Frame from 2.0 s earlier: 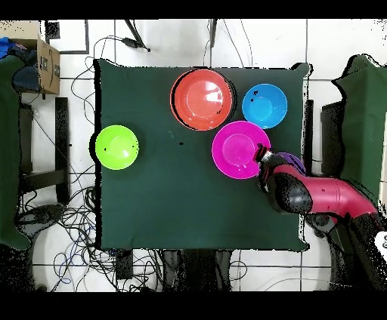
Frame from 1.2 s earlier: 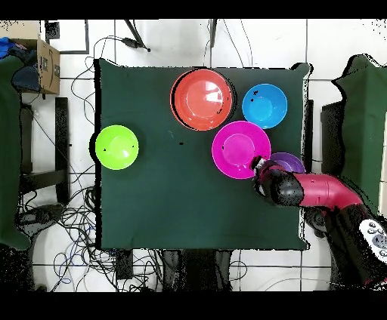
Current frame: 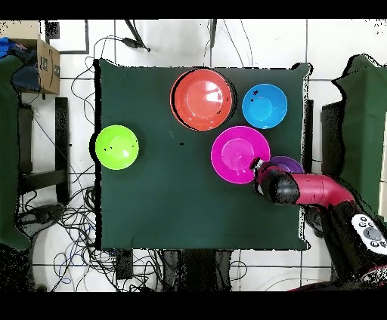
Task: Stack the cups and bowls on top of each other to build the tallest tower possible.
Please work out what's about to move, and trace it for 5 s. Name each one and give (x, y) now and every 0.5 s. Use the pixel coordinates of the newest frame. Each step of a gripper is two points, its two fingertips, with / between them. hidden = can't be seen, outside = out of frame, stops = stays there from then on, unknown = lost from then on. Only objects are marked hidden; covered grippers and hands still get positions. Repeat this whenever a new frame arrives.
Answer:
magenta bowl: (241, 155) (244, 152) (248, 152) (256, 150) (256, 152) (250, 156) (233, 175) (219, 192) (215, 193) (214, 197) (213, 196)
purple bowl: (281, 180) (284, 178) (286, 178) (288, 181) (288, 183) (282, 187) (267, 203) (257, 218) (258, 218) (262, 223) (262, 220)
gripper: (256, 158)/(264, 164) (259, 158)/(265, 162) (266, 160)/(269, 162) (275, 164)/(275, 164) (273, 166)/(273, 166) (266, 172)/(266, 172) (249, 191)/(249, 191) (238, 204)/(238, 204) (235, 203)/(238, 204) (230, 201)/(240, 207) (230, 201)/(241, 206)

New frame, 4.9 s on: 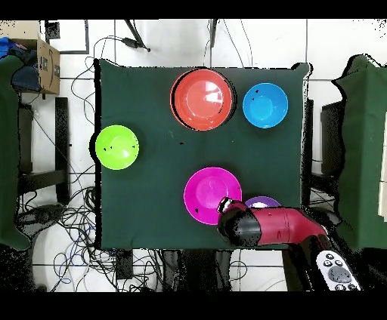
magenta bowl: (213, 196) (213, 196) (213, 196) (213, 196) (217, 198) (217, 204) (217, 204) (216, 197) stops
gripper: (230, 200)/(240, 206) (230, 202)/(240, 208) (228, 201)/(238, 207) (224, 203)/(234, 209) (222, 208)/(231, 215) (220, 213)/(229, 220) (221, 212)/(229, 219) (226, 207)/(234, 214) (223, 205)/(232, 213) (224, 208)/(233, 215) (228, 214)/(237, 221)

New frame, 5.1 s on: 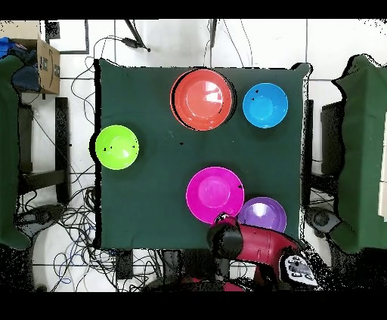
magenta bowl: (215, 196) (219, 206) (215, 209) (211, 202) (210, 200) (210, 200) (210, 200) (208, 203) (209, 202) (207, 199) (208, 196)
gripper: (228, 220)/(236, 228) (225, 224)/(233, 232) (226, 220)/(234, 228) (231, 211)/(239, 219) (229, 211)/(237, 219) (224, 212)/(232, 220) (218, 215)/(226, 222) (222, 213)/(226, 217) (223, 212)/(227, 215) (226, 209)/(227, 210) (226, 210)/(226, 210)

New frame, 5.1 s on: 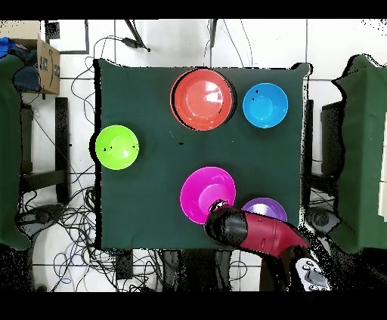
magenta bowl: (208, 196) (205, 194) (205, 193) (207, 192) (208, 184) (207, 170) (201, 155) (202, 130) (206, 110) (202, 106) (193, 109)
gripper: (226, 210)/(226, 210) (223, 210)/(223, 210) (222, 212)/(222, 212) (225, 215)/(225, 215) (226, 208)/(226, 208) (224, 194)/(224, 194) (222, 182)/(222, 182) (231, 152)/(231, 152) (241, 127)/(241, 127) (232, 125)/(232, 125) (221, 128)/(221, 128)

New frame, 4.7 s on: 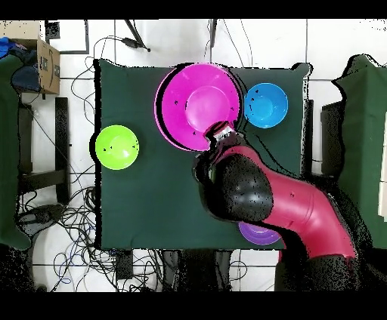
magenta bowl: (198, 107) (191, 110) (188, 110) (192, 113) (190, 115) (186, 116) (189, 117) (192, 119) (193, 121) (190, 122) (189, 117)
gripper: (227, 127)/(227, 127) (219, 128)/(219, 128) (219, 126)/(219, 126) (223, 128)/(223, 128) (219, 128)/(219, 128) (215, 130)/(215, 130) (218, 131)/(218, 131) (223, 133)/(223, 133) (221, 133)/(221, 133) (219, 132)/(219, 132) (218, 127)/(218, 127)

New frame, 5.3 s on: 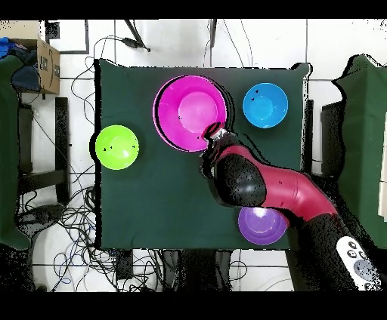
magenta bowl: (190, 114) (190, 112) (188, 113) (189, 109) (193, 106) (195, 102) (197, 99) (197, 100) (197, 100) (198, 101) (200, 104)
gripper: (220, 124)/(220, 124) (220, 122)/(220, 122) (216, 123)/(216, 123) (218, 120)/(218, 120) (220, 120)/(220, 120) (221, 117)/(221, 117) (222, 115)/(222, 115) stops

